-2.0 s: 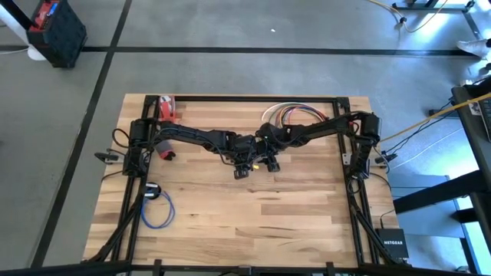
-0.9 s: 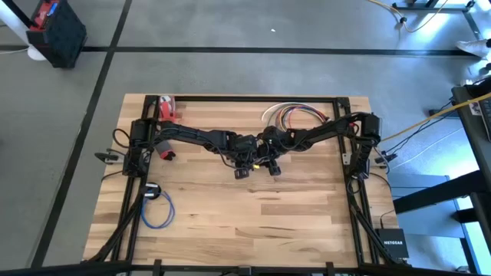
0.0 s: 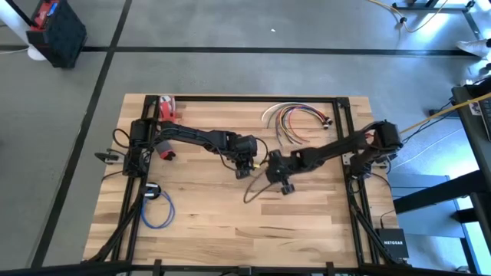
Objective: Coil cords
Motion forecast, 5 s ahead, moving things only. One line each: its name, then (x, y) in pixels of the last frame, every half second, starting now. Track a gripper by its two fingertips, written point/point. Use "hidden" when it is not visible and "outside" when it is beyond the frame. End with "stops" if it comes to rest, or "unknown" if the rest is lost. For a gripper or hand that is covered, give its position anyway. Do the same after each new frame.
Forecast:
thin grey cord: (254, 173) (267, 187) (267, 189) (267, 191) (267, 192) (269, 193) (269, 194) (273, 192) (283, 186) (293, 182) (299, 179)
robot's left gripper: (247, 162)/(247, 162) (245, 157)/(245, 157) (235, 156)/(235, 156) (225, 152)/(225, 152) stops
robot's right gripper: (273, 178)/(272, 178) (288, 192)/(288, 191) (301, 203)/(301, 203) (309, 209)/(309, 208) (304, 198)/(303, 190) (260, 183)/(260, 173) (241, 184)/(242, 175) (238, 182)/(238, 178) (252, 185)/(252, 184) (279, 177)/(279, 177) (308, 181)/(308, 181)

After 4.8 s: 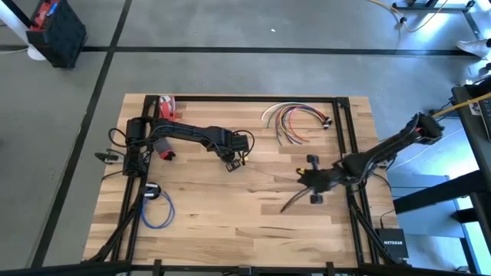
thin grey cord: (298, 180) (302, 176) (301, 182) (299, 188) (298, 191) (299, 190) (301, 186) (306, 180) (311, 173) (311, 178) (311, 182)
robot's right gripper: (297, 181)/(297, 181) (305, 178)/(305, 177) (288, 175)/(290, 165) (256, 178)/(257, 167) (242, 181)/(242, 171) (241, 176)/(241, 173) (258, 174)/(258, 174) (287, 171)/(287, 171) (302, 164)/(302, 164) (301, 164)/(302, 162) (288, 164)/(290, 156)

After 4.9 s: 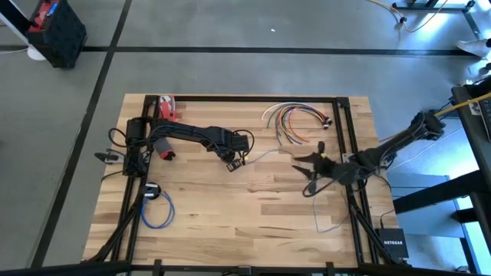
thin grey cord: (311, 182) (311, 184) (311, 185) (311, 185) (314, 186) (317, 187) (325, 187) (335, 184) stops
robot's right gripper: (293, 166)/(295, 160) (273, 154)/(274, 146) (259, 159)/(259, 151) (259, 161)/(259, 159) (269, 165)/(269, 165) (299, 178)/(299, 177) (303, 176)/(303, 175) (274, 176)/(275, 166) (256, 170)/(256, 161) (242, 183)/(242, 174) (238, 179)/(239, 174)

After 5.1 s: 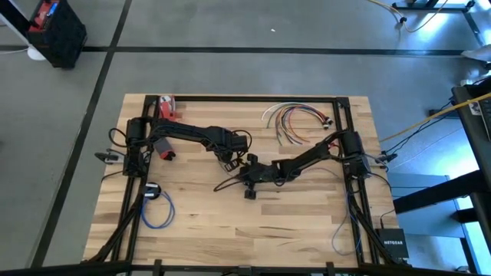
thin grey cord: (335, 180) (333, 175) (332, 170) (330, 167) stops
robot's right gripper: (239, 178)/(239, 176) (250, 177)/(250, 176) (282, 172)/(282, 172) (296, 180)/(296, 180) (300, 188)/(300, 188) (283, 190)/(283, 187) (262, 177)/(262, 169) (239, 174)/(240, 167) (230, 169)/(232, 162) stops

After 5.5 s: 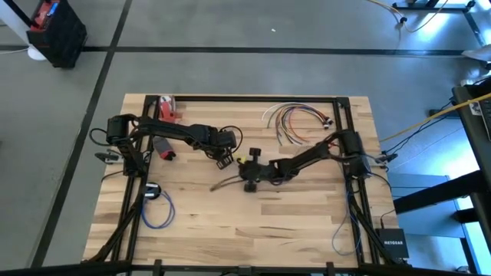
thin grey cord: (327, 167) (324, 170) (322, 174) (321, 176) (321, 176) (321, 176) stops
robot's right gripper: (239, 167)/(239, 167) (273, 174)/(273, 174) (301, 174)/(301, 173) (274, 182)/(274, 173) (254, 177)/(254, 170) (252, 173)/(252, 173) (277, 170)/(277, 170) (309, 175)/(309, 175) (307, 174)/(308, 170) (287, 182)/(288, 173) (255, 181)/(255, 174)

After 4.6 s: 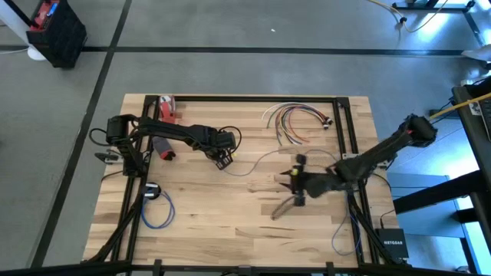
thin grey cord: (321, 171) (321, 172) (320, 172) (320, 172) (319, 174) (318, 175) (317, 177) (315, 179) stops
robot's right gripper: (282, 183)/(283, 174) (253, 180)/(253, 173) (239, 180)/(239, 173) (239, 175)/(239, 174) (264, 178)/(264, 177) (304, 168)/(304, 168) (302, 169)/(303, 167) (278, 180)/(278, 170) (248, 174)/(249, 166) (230, 170)/(231, 162) (230, 168)/(230, 168)

